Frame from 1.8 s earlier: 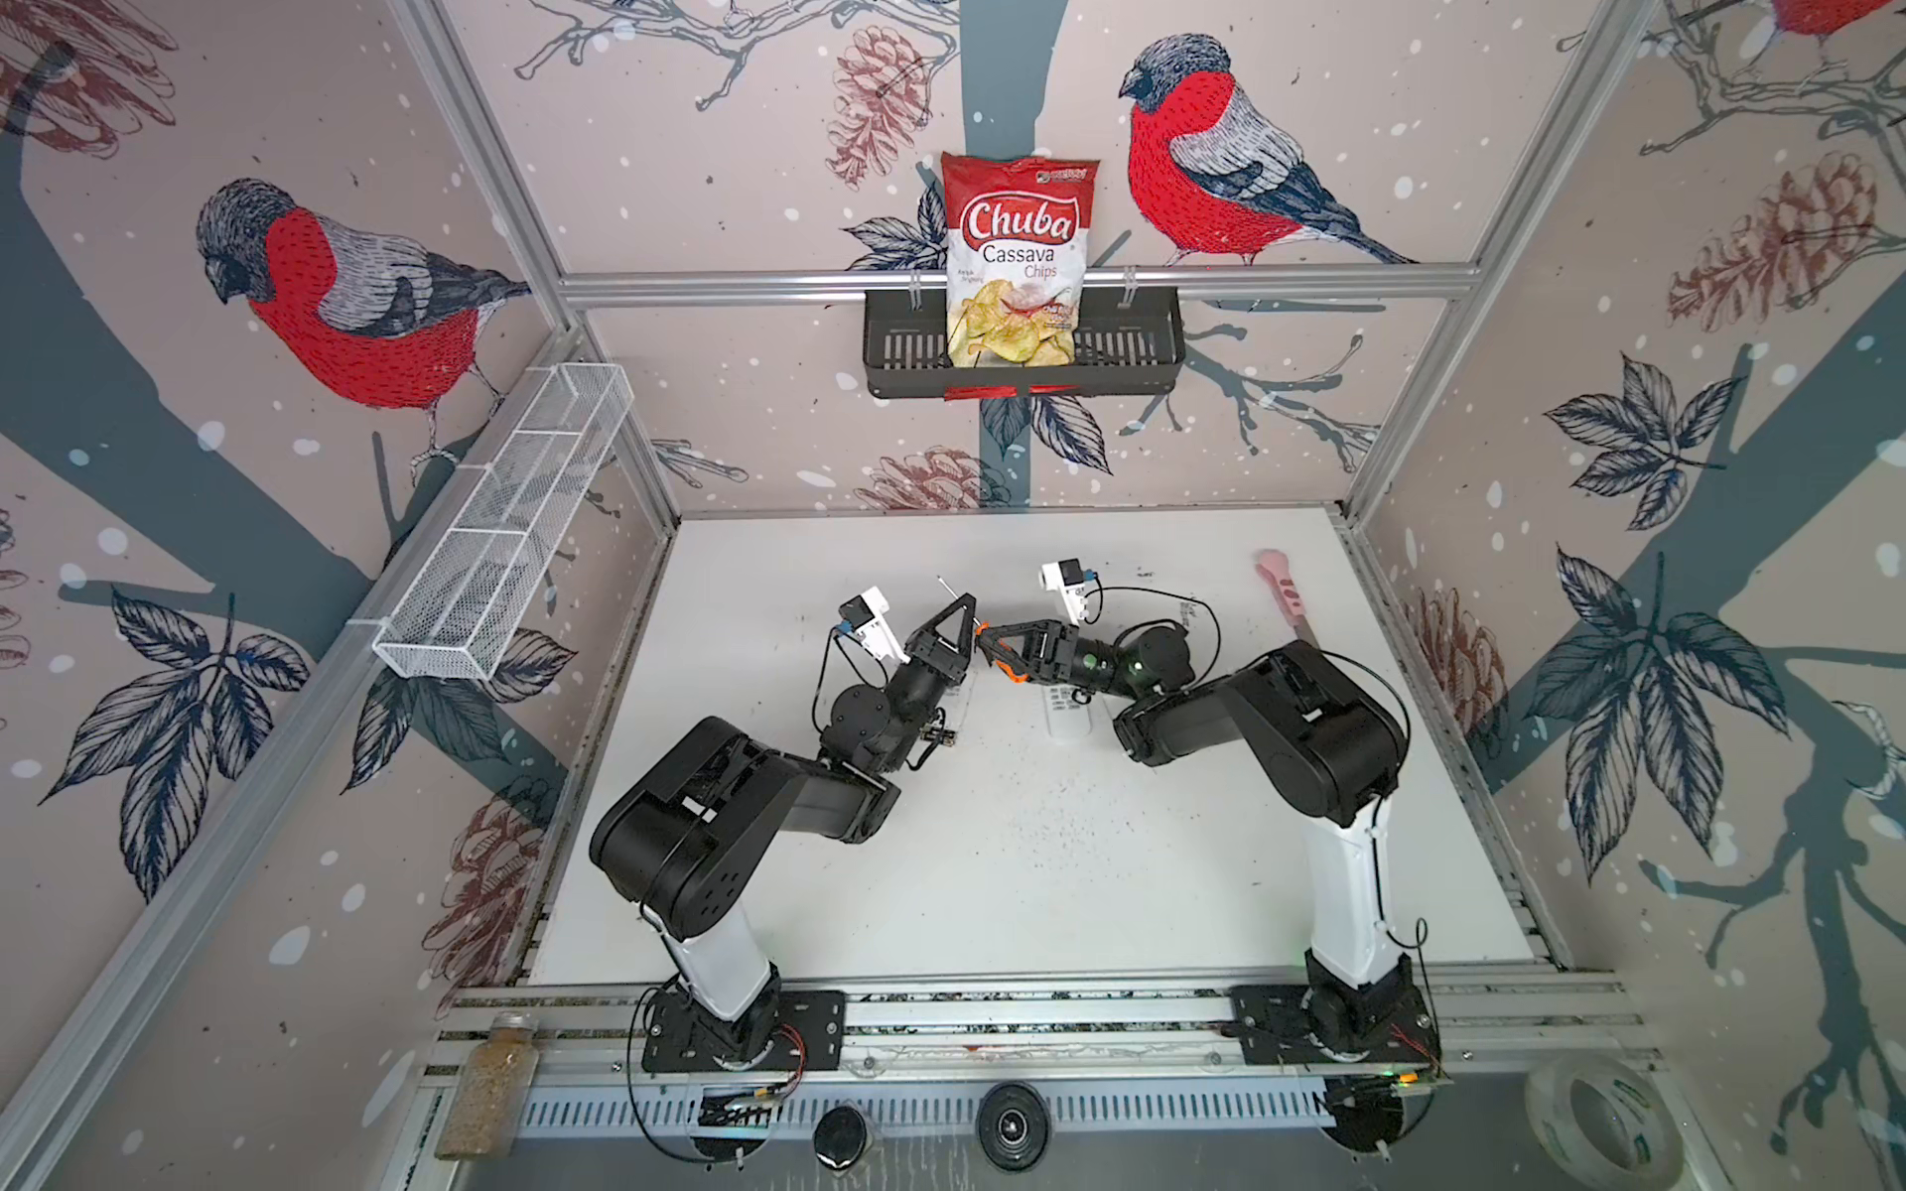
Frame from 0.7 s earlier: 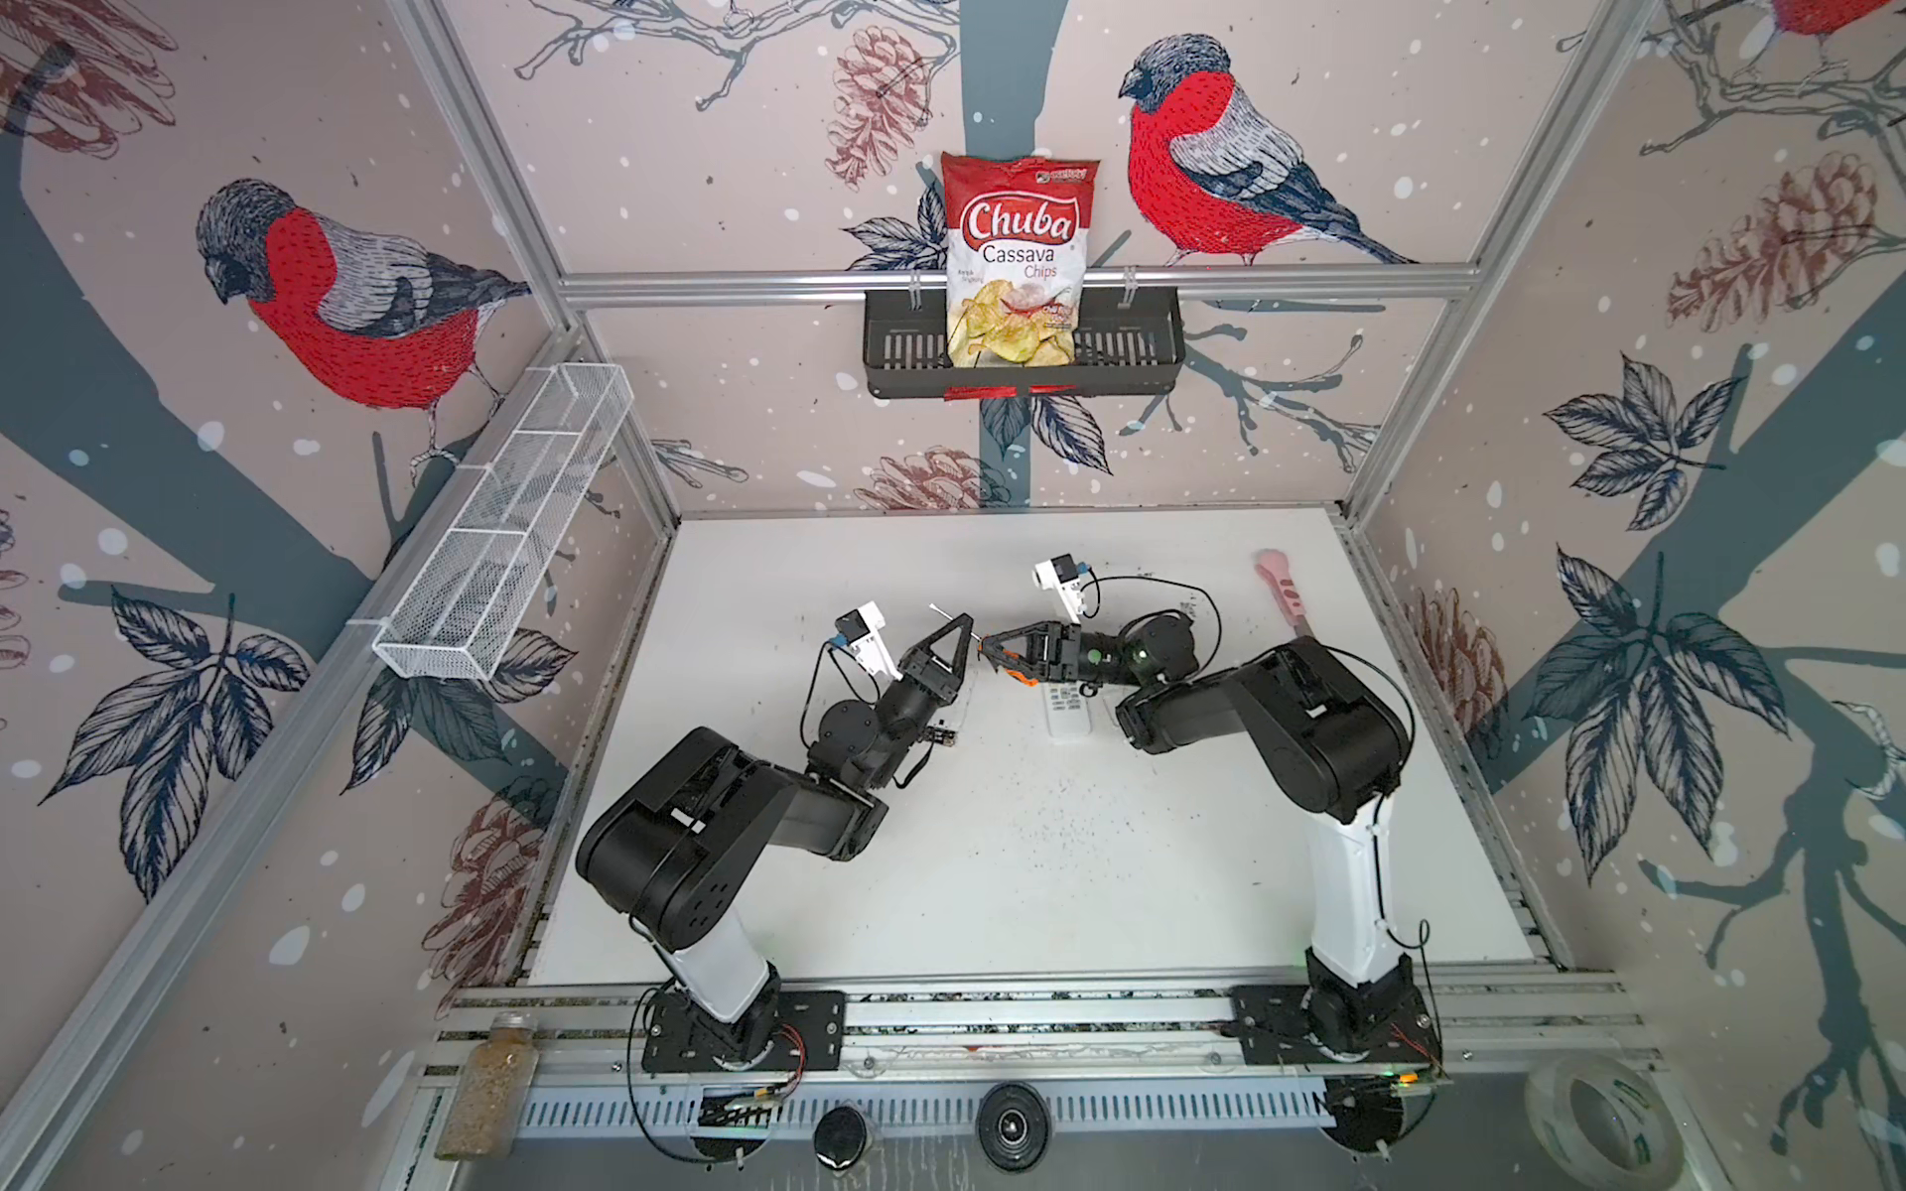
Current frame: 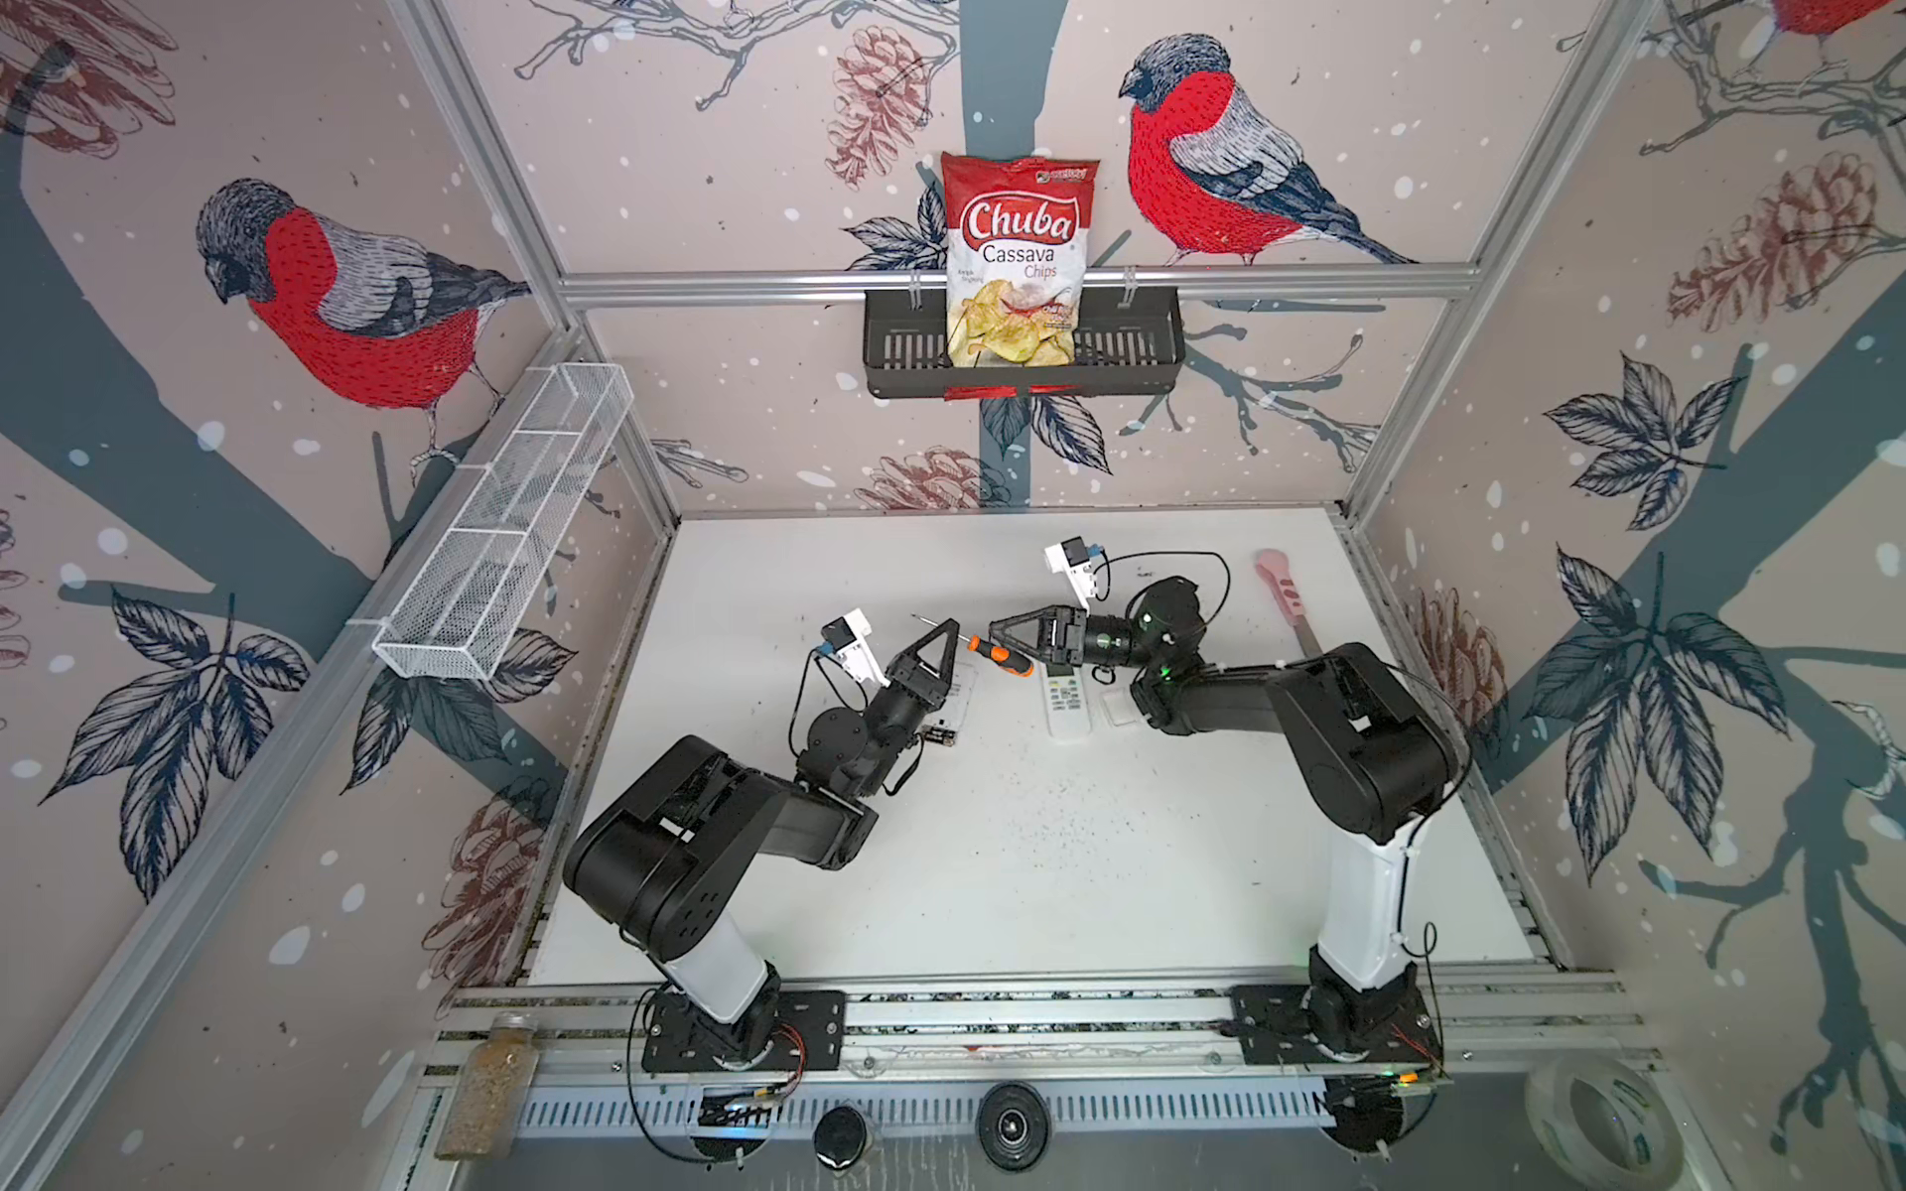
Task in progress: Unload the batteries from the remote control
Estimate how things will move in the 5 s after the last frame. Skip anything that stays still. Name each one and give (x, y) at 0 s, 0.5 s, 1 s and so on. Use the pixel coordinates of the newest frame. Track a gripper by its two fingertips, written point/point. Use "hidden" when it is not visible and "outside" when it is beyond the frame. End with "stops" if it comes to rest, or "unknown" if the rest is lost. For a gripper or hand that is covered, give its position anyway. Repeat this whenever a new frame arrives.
orange and black screwdriver: (980, 643) (974, 637) (977, 634) (977, 632) (977, 631) (981, 629) (1004, 615) (1057, 613) (1086, 634) (1098, 645) (1107, 646)
robot's left gripper: (953, 624)/(954, 623) (951, 615)/(952, 614) (953, 616)/(953, 616) (955, 615)/(955, 614) (953, 613)/(954, 612) (954, 615)/(955, 614) (962, 619)/(980, 607) (919, 633)/(957, 625) (890, 699)/(950, 683) (905, 730)/(963, 716) (922, 729)/(977, 717)
robot's right gripper: (993, 629)/(990, 629) (985, 646)/(982, 646) (981, 632)/(977, 630) (975, 636)/(972, 634) (973, 633)/(972, 632) (976, 635)/(975, 635) (994, 617)/(993, 617) (1050, 614)/(1052, 616) (1080, 640)/(1084, 642) (1090, 646)/(1095, 649) (1098, 648)/(1103, 650)

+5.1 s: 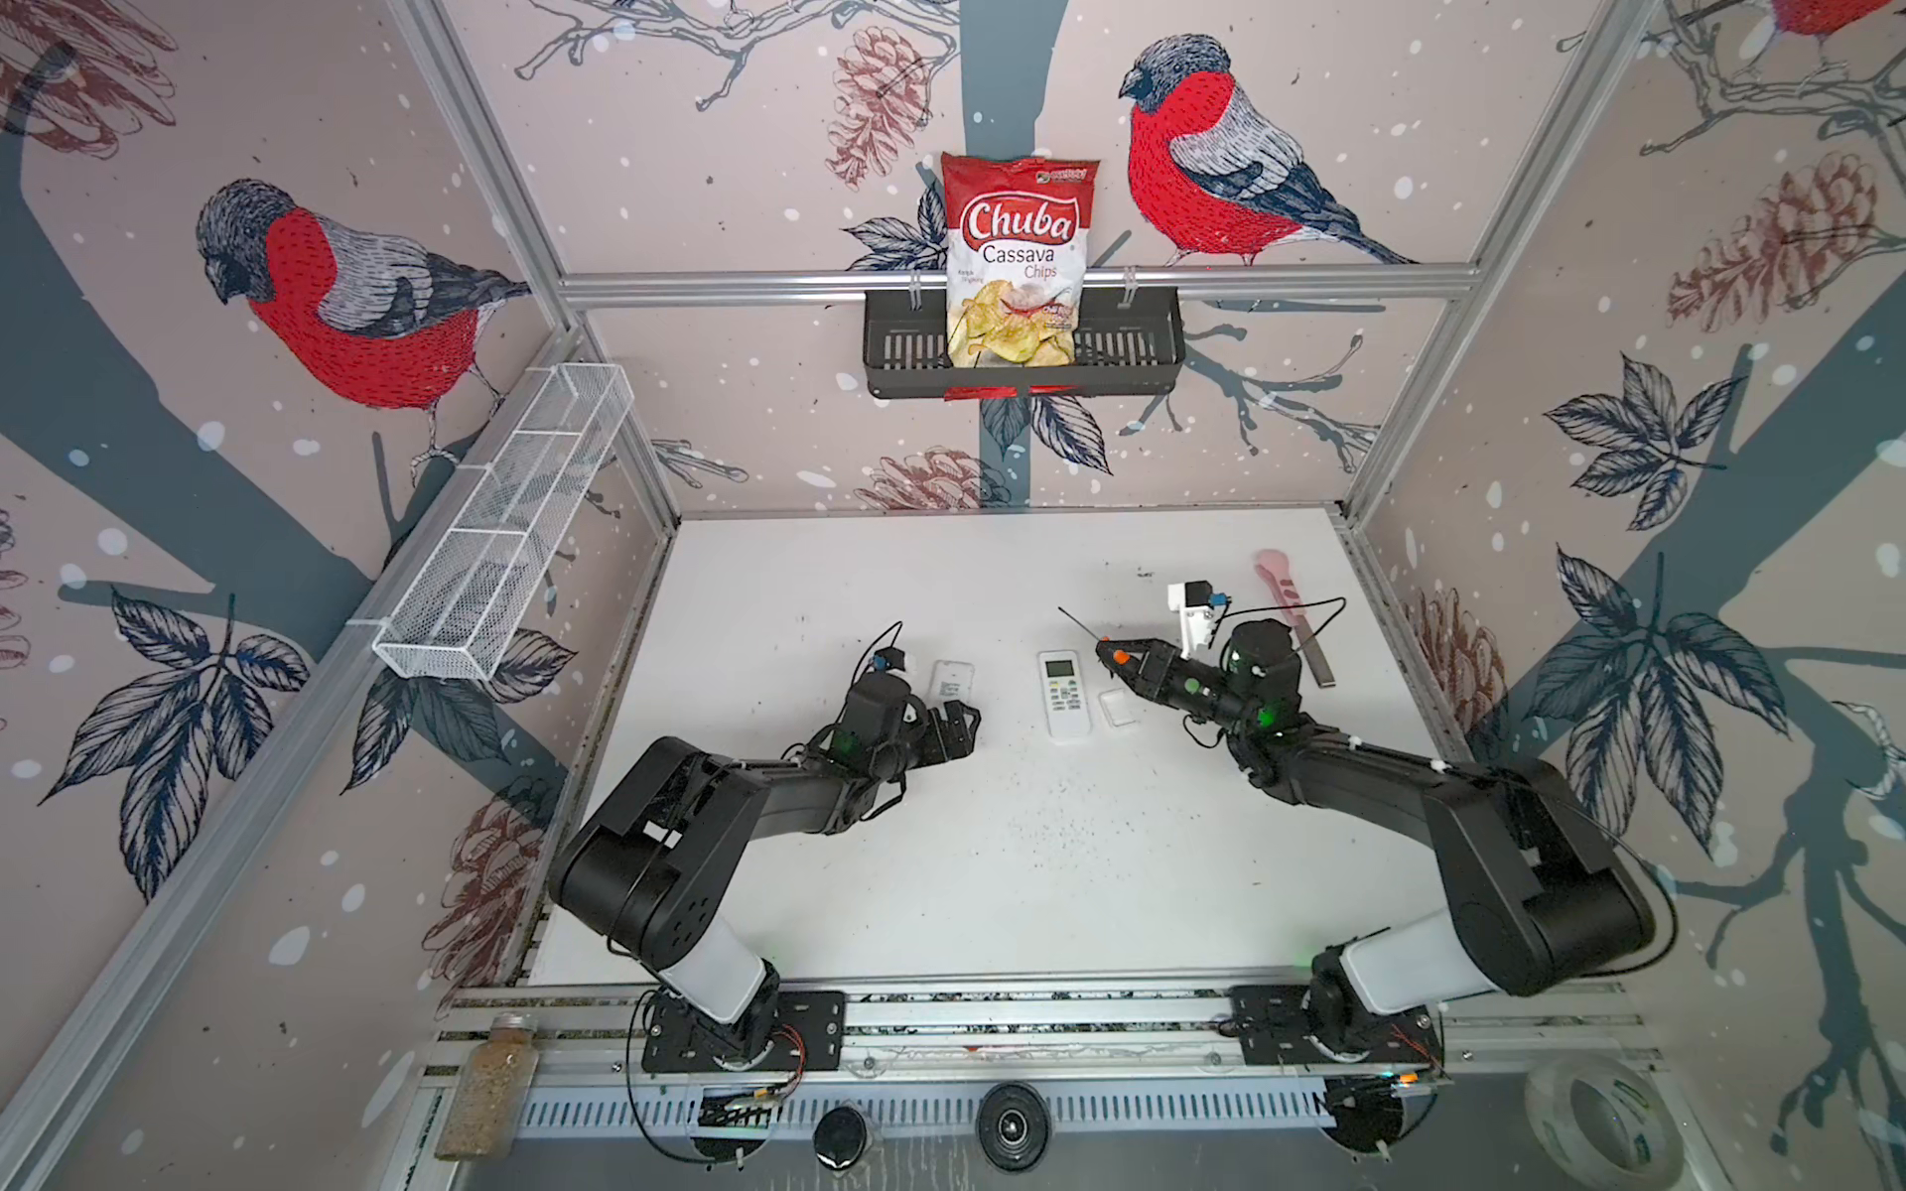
orange and black screwdriver: (1108, 646) (1110, 648) (1106, 653) (1091, 674) (1068, 707) (1049, 718) (1032, 723) (1028, 731) stops
robot's left gripper: (924, 729)/(979, 716) (941, 732)/(993, 720) (948, 726)/(1000, 715) (931, 685)/(986, 681) (918, 679)/(961, 685) (924, 696)/(960, 706) stops
robot's right gripper: (1099, 647)/(1104, 650) (1101, 650)/(1106, 653) (1096, 650)/(1101, 653) (1086, 675)/(1092, 679) (1059, 710)/(1066, 714) (1037, 722)/(1044, 725) (1024, 726)/(1032, 730) stops

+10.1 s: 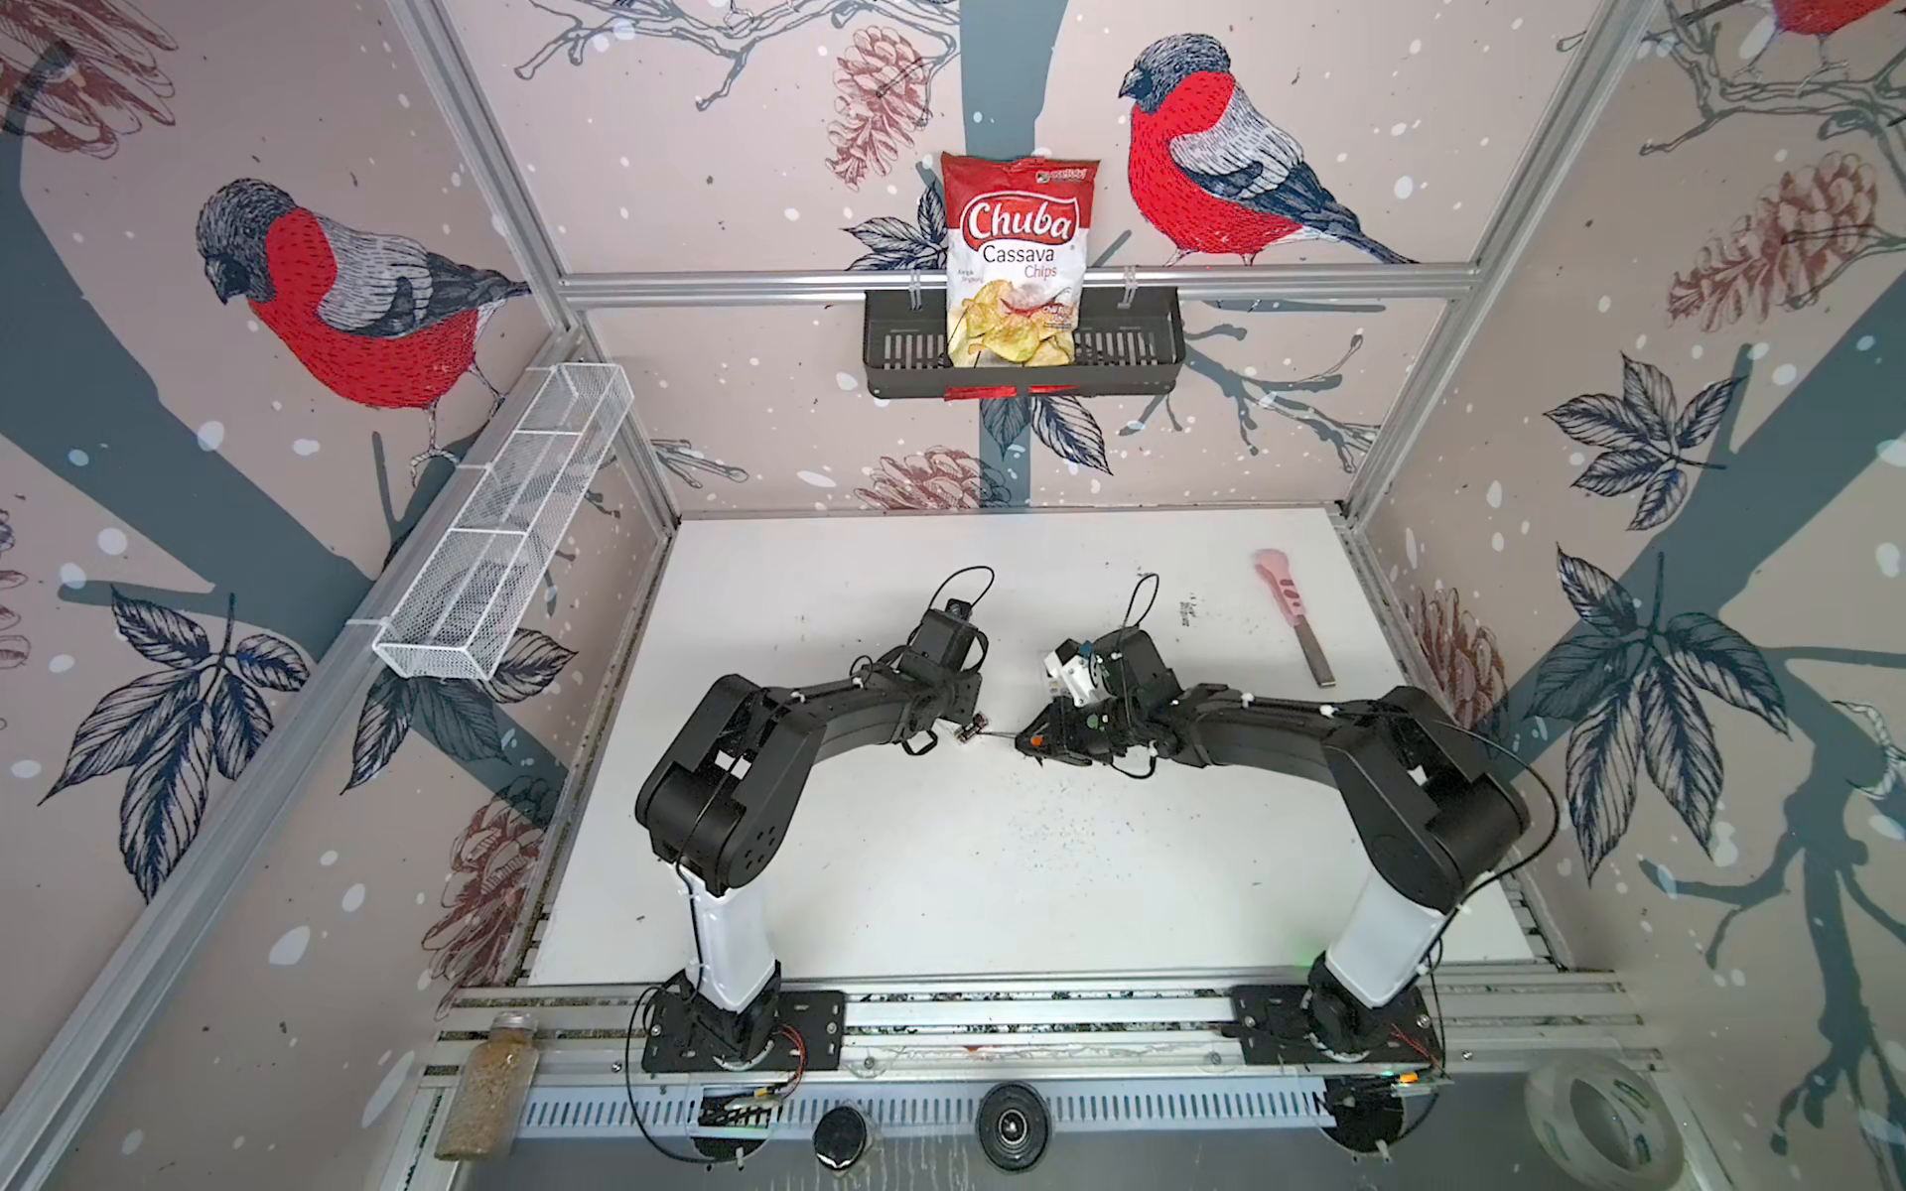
small black battery: (971, 729) (968, 727) (988, 746) (1004, 762) stops

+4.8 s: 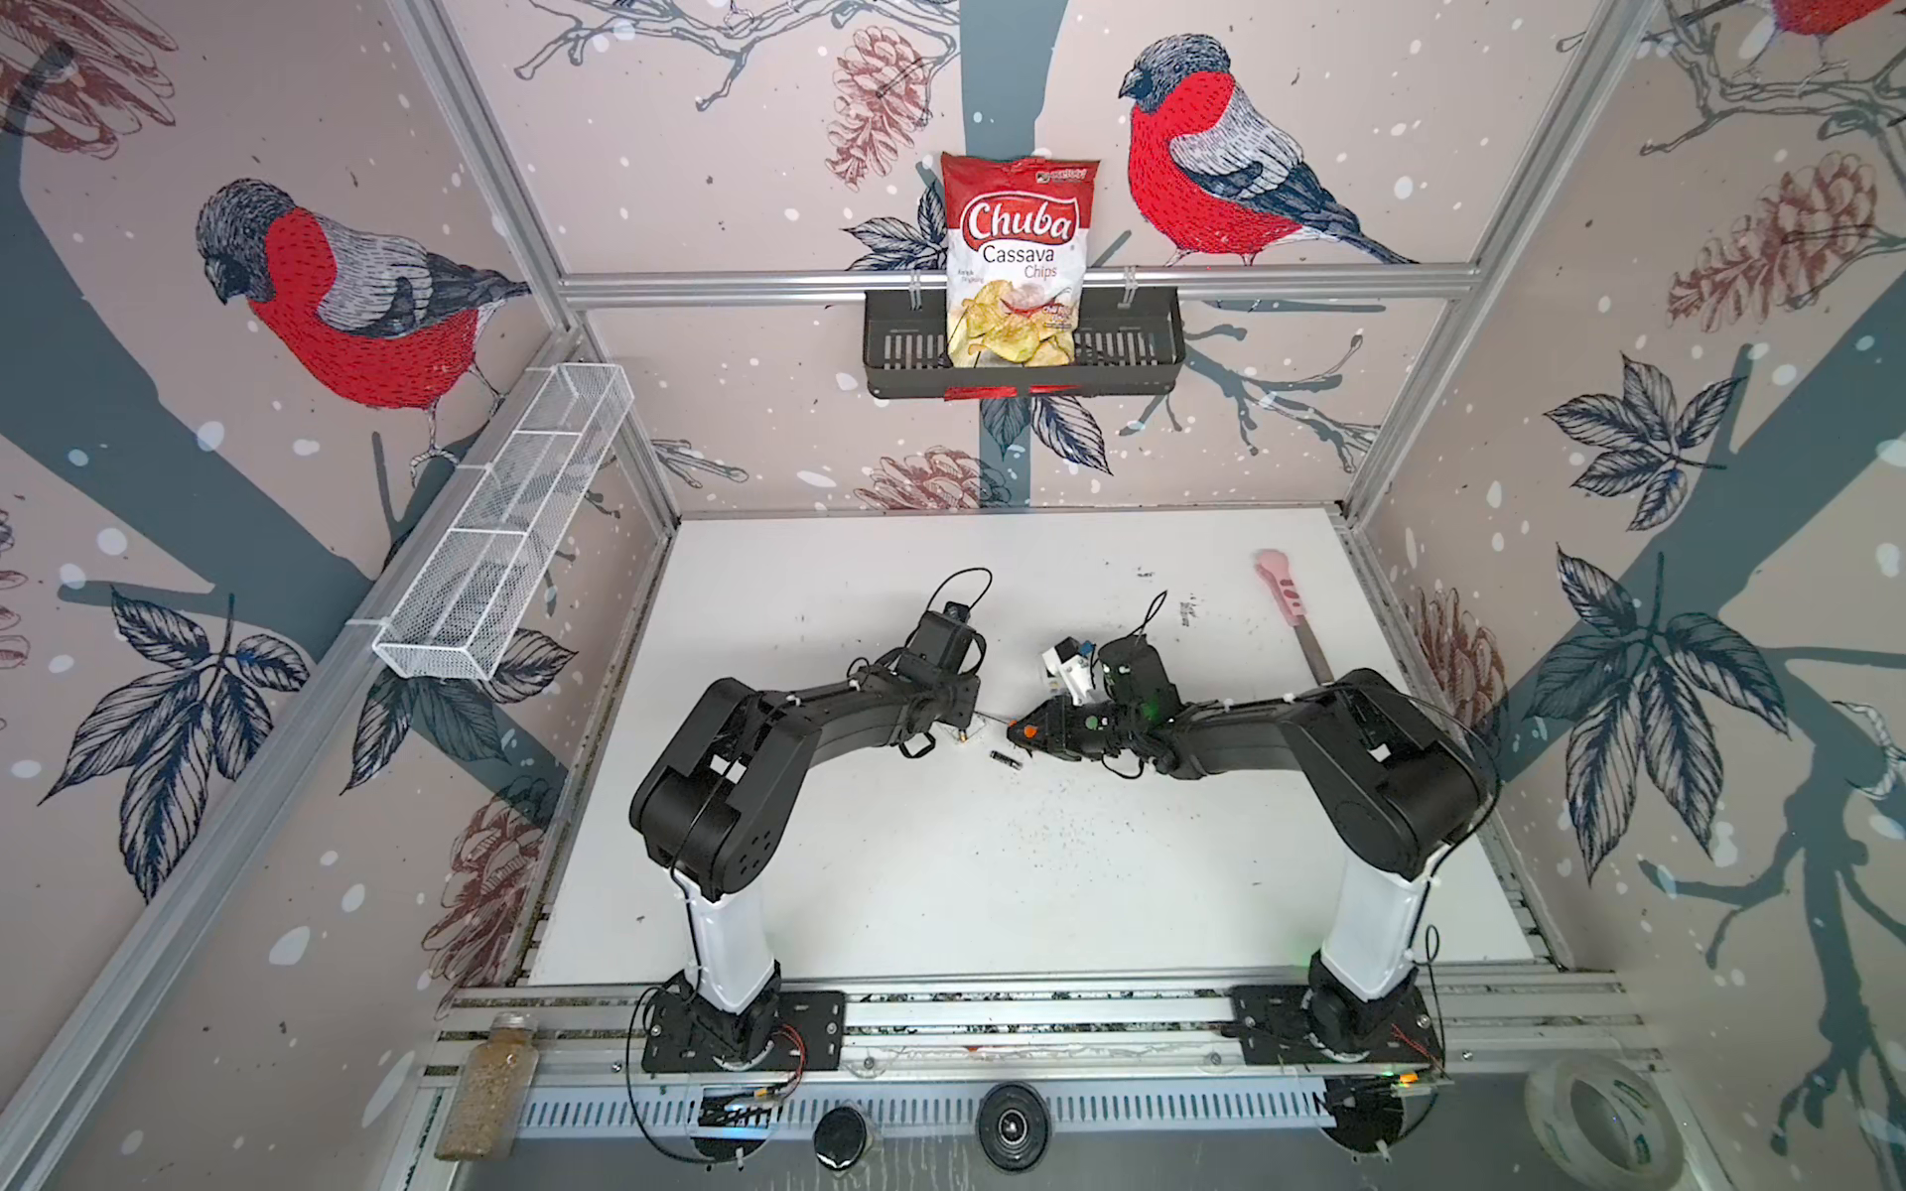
small black battery: (965, 724) (961, 726) (959, 727) (959, 727) (959, 728) (935, 761) (908, 800) (897, 824) stops
robot's left gripper: (938, 688)/(967, 697) (937, 688)/(967, 696) (937, 688)/(967, 696) (937, 689)/(967, 697) (937, 689)/(966, 697) (937, 688)/(967, 696) (934, 688)/(965, 696) (911, 683)/(971, 694) (892, 677)/(959, 685) (878, 685)/(946, 688) (878, 685)/(946, 686)
robot's right gripper: (1007, 735)/(1014, 737) (1000, 738)/(1008, 740) (998, 736)/(1006, 738) (1001, 742)/(1009, 744) (994, 745)/(1001, 747) (988, 755)/(995, 757) (989, 755)/(996, 756) (1019, 736)/(1027, 737) (1035, 705)/(1045, 706) (1013, 718)/(1026, 716) (1009, 726)/(1031, 722)

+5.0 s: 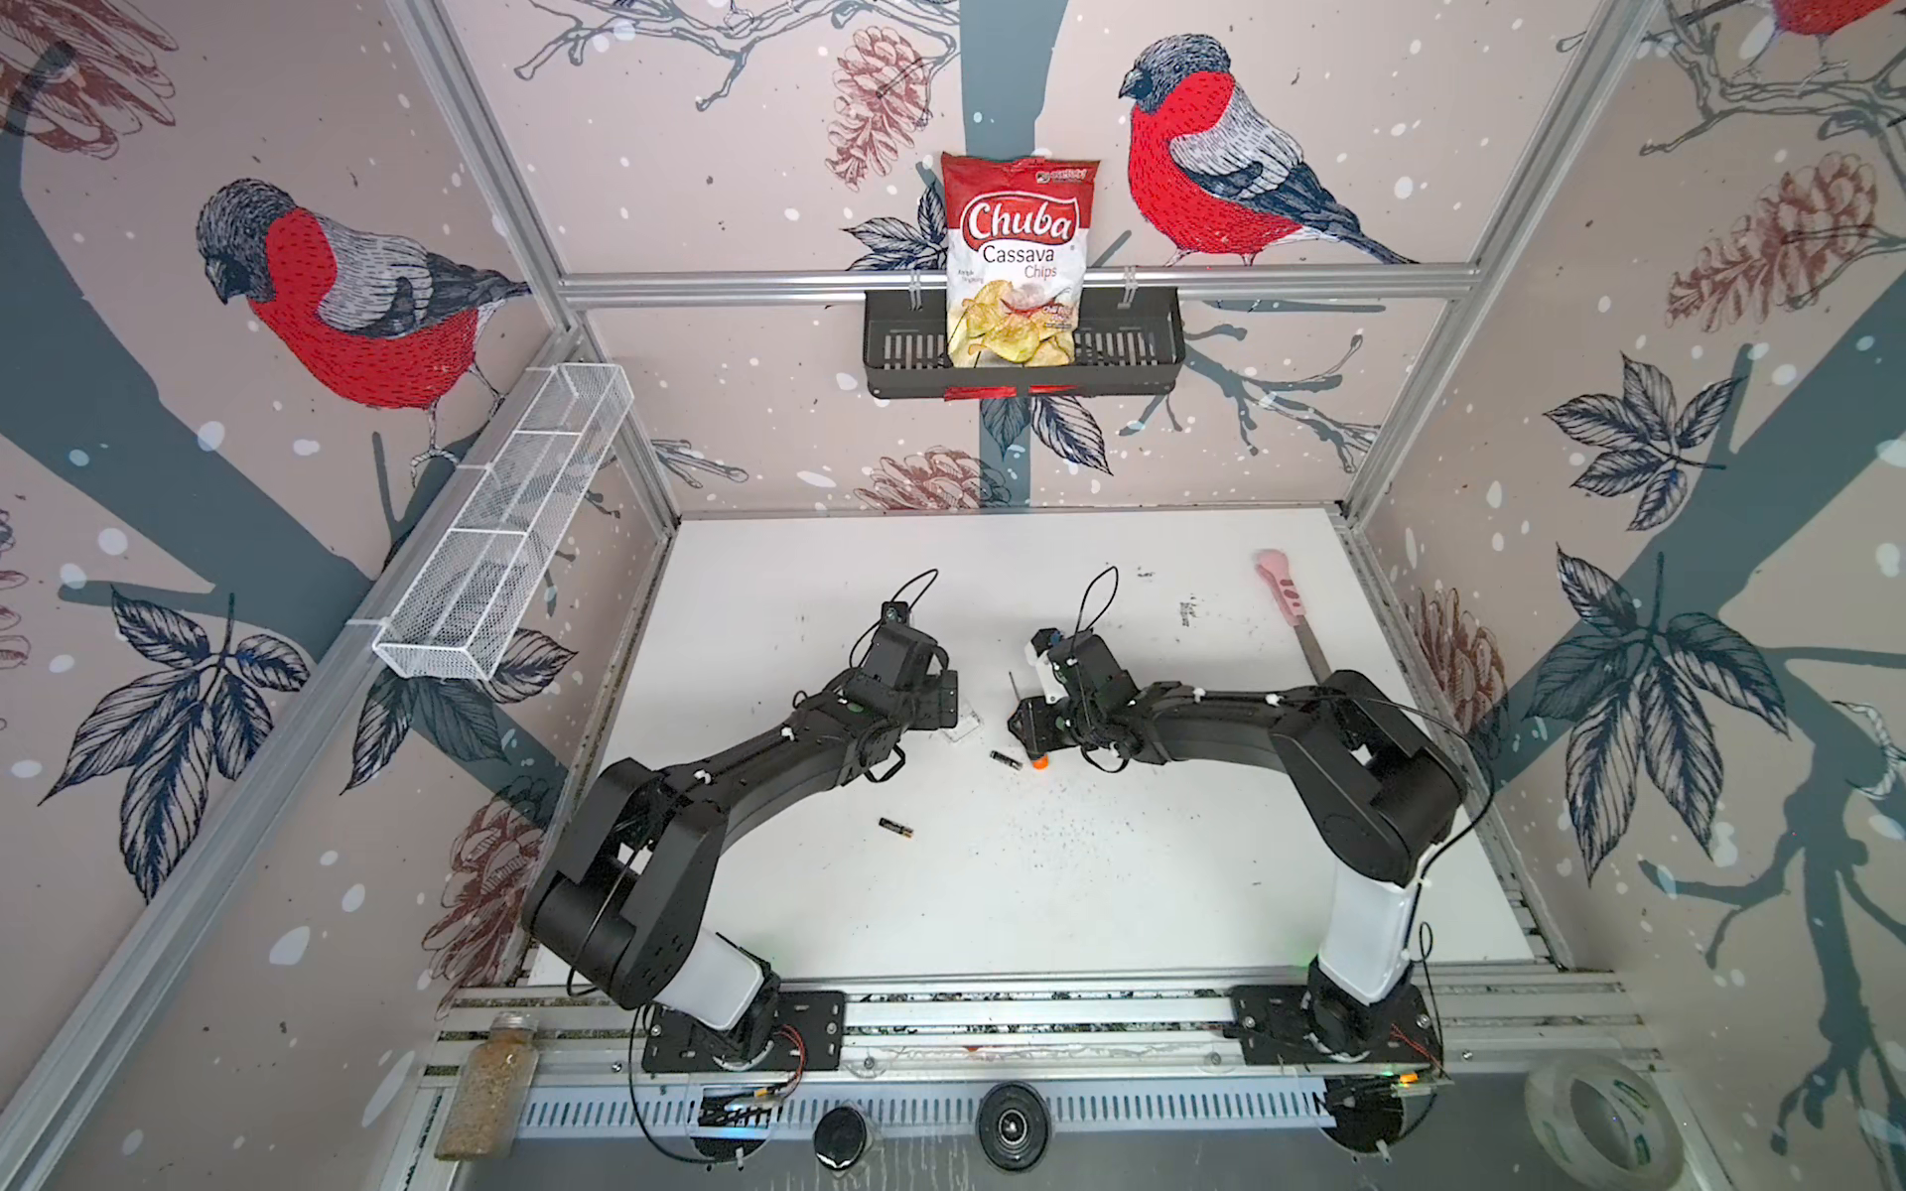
white remote with display: (1063, 697) (1063, 697) (1063, 697) (1063, 697) (1063, 697) (1063, 697) (1063, 697) (1066, 694) (1073, 679) (1061, 643) (1050, 610)
robot's left gripper: (878, 685)/(946, 686) (880, 674)/(949, 675) (884, 673)/(953, 674) (884, 676)/(952, 677) (883, 678)/(952, 679) (885, 678)/(953, 679) (881, 676)/(949, 676) (881, 673)/(949, 672) (885, 670)/(952, 670) (935, 644)/(991, 652) (976, 611)/(1012, 620)
robot's right gripper: (1009, 725)/(1031, 722) (1022, 682)/(1055, 679) (1048, 693)/(1086, 688) (1042, 699)/(1083, 692) (1038, 709)/(1080, 699) (1039, 696)/(1086, 686) (1030, 674)/(1073, 667) (1038, 672)/(1072, 666) (1046, 666)/(1079, 666) (1041, 613)/(1058, 622) (1030, 571)/(1028, 582)

